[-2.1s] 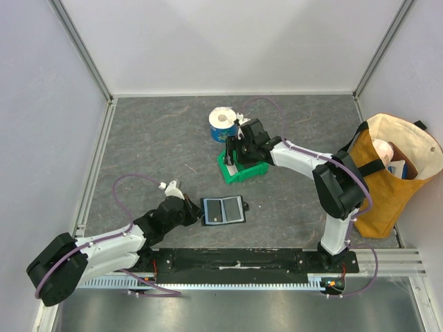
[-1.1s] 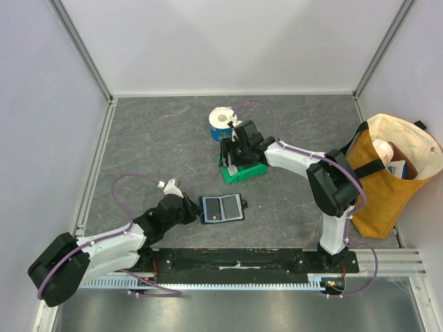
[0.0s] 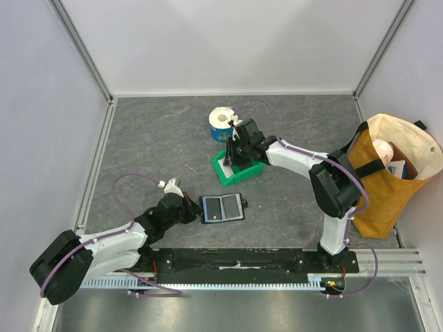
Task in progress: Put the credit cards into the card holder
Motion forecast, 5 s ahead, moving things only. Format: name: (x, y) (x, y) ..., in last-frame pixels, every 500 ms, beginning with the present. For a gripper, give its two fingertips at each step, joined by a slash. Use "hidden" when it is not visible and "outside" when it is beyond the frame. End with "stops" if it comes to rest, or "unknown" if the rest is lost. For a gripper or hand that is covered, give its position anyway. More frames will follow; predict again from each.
green plastic bin: (238, 167) (237, 167) (237, 167) (237, 167) (234, 167) (233, 167) (231, 168) (226, 168) stops
black credit card: hidden (228, 166) (228, 166) (228, 166) hidden hidden (223, 167) (221, 168) (220, 168) (219, 169) (222, 164)
white-edged stack of cards: (225, 167) (223, 168) (222, 168) (222, 169) (221, 169) (219, 170) (217, 170) (213, 174) stops
robot's right gripper: (225, 164)/(229, 164) (228, 163)/(228, 163) (230, 160)/(230, 160) (219, 161)/(232, 161) (217, 169)/(229, 168) (218, 168)/(224, 168) (219, 169)/(222, 168) (221, 166)/(221, 166) (222, 169)/(222, 169) (219, 173)/(220, 173) (223, 166)/(223, 166)

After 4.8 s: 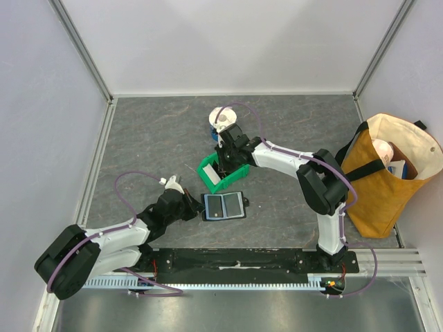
open black card holder with blue sleeves: (224, 207) (224, 207) (224, 216) stops
black credit card: (219, 169) (225, 157) (217, 191) (211, 208) (208, 207) (207, 207) hidden hidden hidden hidden (227, 217)
robot's left gripper: (206, 206)/(206, 206) (207, 207)/(207, 207) (207, 219)/(207, 219) stops
robot's right gripper: (220, 170)/(220, 170) (227, 156)/(227, 156) (221, 201)/(221, 201) (213, 210)/(213, 210) (211, 210)/(211, 210) (209, 211)/(209, 211) (214, 211)/(214, 211) (224, 209)/(224, 209) (237, 212)/(237, 212) (226, 219)/(226, 219) (230, 218)/(230, 218)

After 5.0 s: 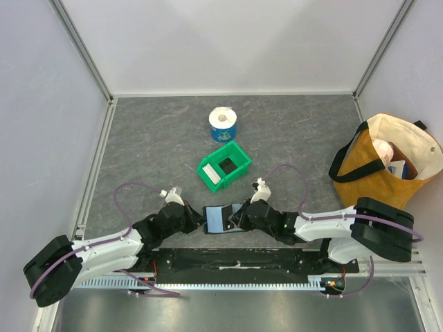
black credit card: (228, 217) (228, 217) (226, 217) (225, 218) (224, 219) (226, 217) (219, 218) stops
robot's right gripper: (230, 218)/(230, 218) (231, 218)/(231, 218) (229, 218)/(229, 218) (231, 220)/(231, 220) (228, 219)/(228, 219) (230, 217)/(230, 217) (223, 219)/(223, 219) (225, 216)/(235, 218) (218, 220)/(223, 220) (217, 220)/(223, 220) (208, 170)/(223, 168)

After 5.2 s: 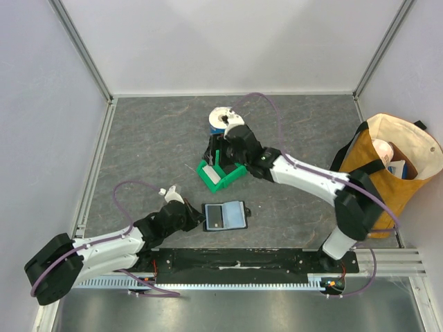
robot's right gripper: (204, 157)/(219, 155) (203, 172)/(218, 168) (202, 174)/(215, 170) (204, 174)/(214, 171) (206, 171)/(213, 170) (210, 169)/(212, 169) (215, 167)/(215, 167) (213, 174)/(214, 174) (216, 171)/(216, 171) (214, 157)/(214, 157) (222, 164)/(222, 164)

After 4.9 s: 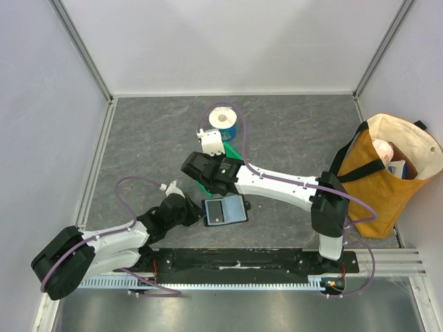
black credit card: hidden hidden hidden hidden hidden hidden (208, 216) (230, 214) stops
robot's right gripper: (221, 164)/(221, 164) (237, 180)/(237, 180) (237, 203)/(237, 203) (244, 209)/(244, 209) (245, 211)/(245, 211) (230, 212)/(230, 212) (211, 216)/(211, 216) (232, 210)/(232, 210) (234, 216)/(234, 216) stops

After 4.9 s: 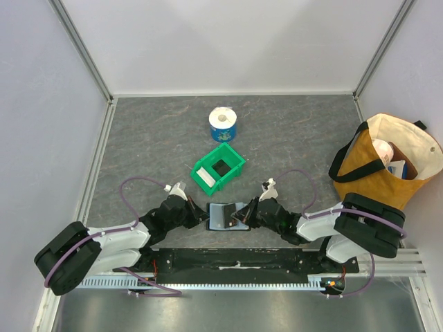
black credit card: (230, 215) (225, 216) (222, 216) (219, 216) stops
robot's right gripper: (233, 215)/(233, 215) (229, 216)/(229, 216) (221, 215)/(230, 217) (219, 216)/(226, 217) (223, 217)/(223, 217) (219, 205)/(232, 202) (207, 172)/(222, 168) (200, 176)/(214, 170) (197, 180)/(210, 174) (199, 179)/(209, 175) (200, 177)/(208, 174)

